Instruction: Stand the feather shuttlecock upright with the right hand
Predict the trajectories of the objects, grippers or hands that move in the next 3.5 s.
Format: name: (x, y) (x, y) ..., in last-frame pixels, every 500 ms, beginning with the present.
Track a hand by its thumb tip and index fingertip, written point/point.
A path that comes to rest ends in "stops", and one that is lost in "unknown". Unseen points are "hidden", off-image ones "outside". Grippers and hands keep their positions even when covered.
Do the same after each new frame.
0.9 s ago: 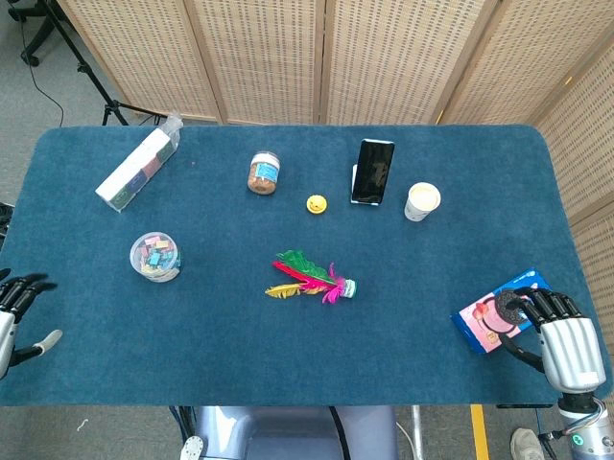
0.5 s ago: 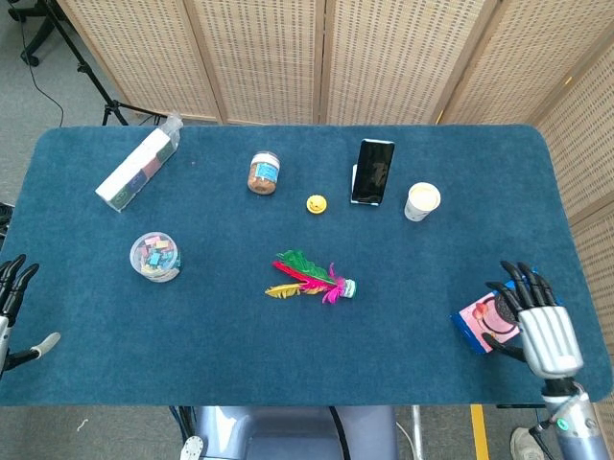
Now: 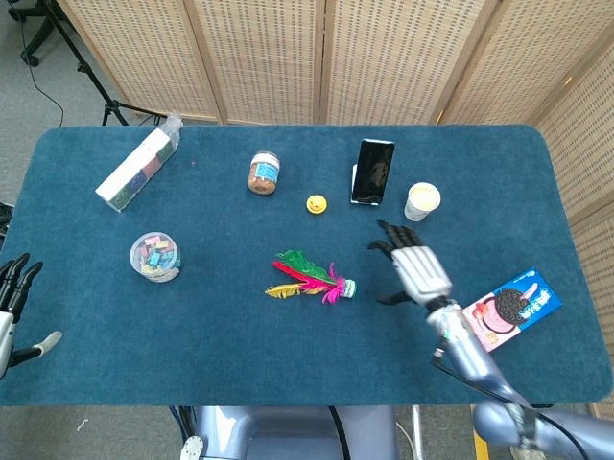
colorful feather shuttlecock: (313, 279) (313, 279) (313, 279) (307, 277) (298, 265) (324, 266) (333, 264) (337, 266)
left robot hand: (60, 333)/(42, 264) (57, 327)/(37, 256) (56, 324)/(35, 253) (57, 325)/(37, 255) (61, 328)/(42, 257) (64, 330)/(47, 259) stops
right robot hand: (377, 300)/(367, 246) (319, 278)/(314, 245) (302, 276)/(302, 248) (299, 276)/(297, 251) (303, 271)/(299, 248) (336, 273)/(335, 245) (346, 272)/(349, 219) (387, 290)/(389, 220)

